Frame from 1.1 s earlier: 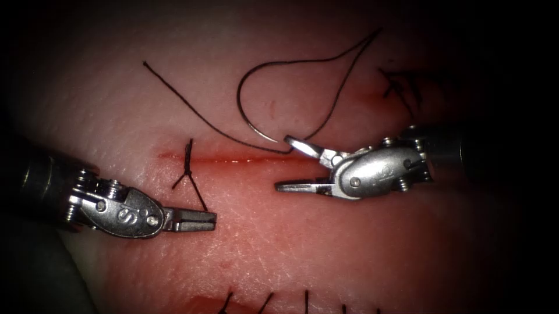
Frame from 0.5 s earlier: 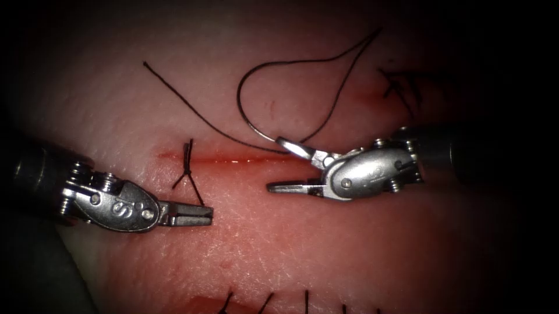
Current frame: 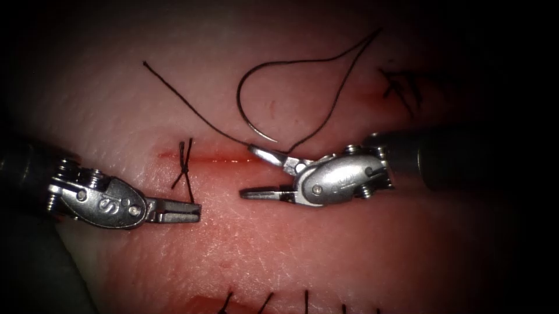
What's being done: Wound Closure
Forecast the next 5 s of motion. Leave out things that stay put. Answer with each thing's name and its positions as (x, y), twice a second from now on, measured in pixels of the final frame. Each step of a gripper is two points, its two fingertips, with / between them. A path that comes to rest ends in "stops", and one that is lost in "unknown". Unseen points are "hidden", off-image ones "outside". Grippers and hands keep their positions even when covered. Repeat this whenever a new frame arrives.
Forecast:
short black suture piece: (191, 194) (186, 193) (183, 194) (180, 196) (177, 197) (176, 198) (173, 199) (172, 202) (171, 205) (172, 208) (174, 211)
left gripper: (200, 208)/(199, 218) (193, 208)/(192, 217) (188, 208)/(187, 218) (183, 209)/(182, 219) (177, 210)/(176, 220) (177, 210)/(176, 221) (177, 212)/(176, 223) (175, 215)/(174, 225) (173, 217)/(172, 227) (174, 222)/(172, 232) (174, 226)/(173, 236)
right gripper: (250, 148)/(240, 194) (223, 156)/(215, 201) (197, 155)/(190, 199) (171, 154)/(166, 198) (146, 154)/(141, 197) (137, 151)/(133, 195) (133, 167)/(131, 181) (136, 158)/(132, 184) (148, 146)/(141, 190) (190, 147)/(182, 191) (232, 148)/(223, 191)

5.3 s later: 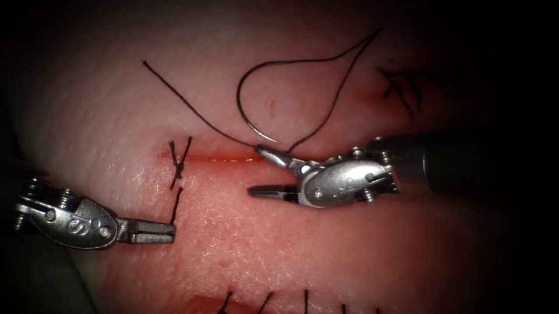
short black suture piece: (175, 213) (256, 264) (264, 275) (254, 279) (240, 271) (242, 268) stops
left gripper: (175, 229)/(173, 239) (259, 279)/(257, 289) (268, 284)/(266, 293) (259, 284)/(258, 292) (217, 271)/(207, 313) (180, 249)/(178, 307) (184, 207)/(184, 269) (187, 165)/(191, 232) (199, 128)/(203, 193) (240, 111)/(240, 148) (265, 100)/(262, 120)
right gripper: (257, 148)/(248, 191) (328, 140)/(316, 181) (335, 144)/(324, 185) (328, 152)/(316, 193) (331, 151)/(318, 193) (332, 153)/(319, 195) (334, 153)/(323, 197) (336, 153)/(326, 199) (337, 154)/(329, 201) stops

